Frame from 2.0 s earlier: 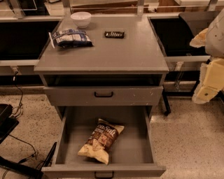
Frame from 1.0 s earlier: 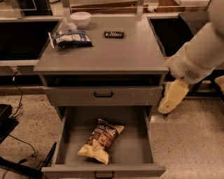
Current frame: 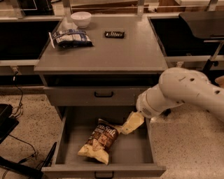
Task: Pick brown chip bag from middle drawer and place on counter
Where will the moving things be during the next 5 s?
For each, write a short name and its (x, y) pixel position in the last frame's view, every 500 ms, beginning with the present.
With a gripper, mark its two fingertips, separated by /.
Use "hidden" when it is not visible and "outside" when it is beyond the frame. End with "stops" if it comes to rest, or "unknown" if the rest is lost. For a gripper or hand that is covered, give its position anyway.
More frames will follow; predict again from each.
brown chip bag: (101, 141) (101, 141) (101, 141) (101, 141) (101, 141) (101, 141) (101, 141) (100, 141) (100, 141) (100, 140) (103, 146)
robot gripper with yellow fingers: (124, 132)/(130, 109) (122, 132)/(128, 110) (111, 141)/(117, 119) (102, 149)/(107, 127) (94, 151)/(100, 131) (92, 150)/(98, 132) (92, 150)/(97, 133) (92, 150)/(95, 139) (93, 149)/(94, 144) (95, 145)/(95, 140) (99, 141)/(98, 136)

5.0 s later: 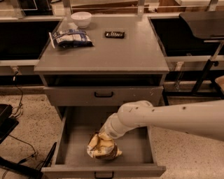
brown chip bag: (103, 146) (119, 130) (135, 108) (148, 90) (149, 85) (154, 62) (153, 41) (146, 23) (142, 21) (141, 26) (139, 31)
robot gripper with yellow fingers: (99, 141)/(98, 136) (116, 123)/(115, 119) (133, 99)/(131, 94) (146, 76)/(144, 71) (145, 71)/(143, 67) (151, 44)/(149, 41) (150, 22)/(147, 19) (143, 6)/(141, 5) (141, 5)/(138, 4) (140, 12)/(138, 9) (140, 19)/(137, 15)

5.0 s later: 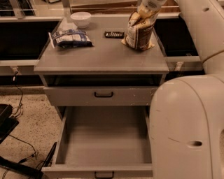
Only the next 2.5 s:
brown chip bag: (139, 31) (138, 30) (138, 32) (137, 35) (136, 42) (136, 44)
robot gripper with yellow fingers: (140, 19)/(137, 15) (137, 18)/(135, 15) (136, 21)/(134, 16) (134, 26)/(134, 16) (132, 31)/(135, 15) (135, 22)/(138, 5)

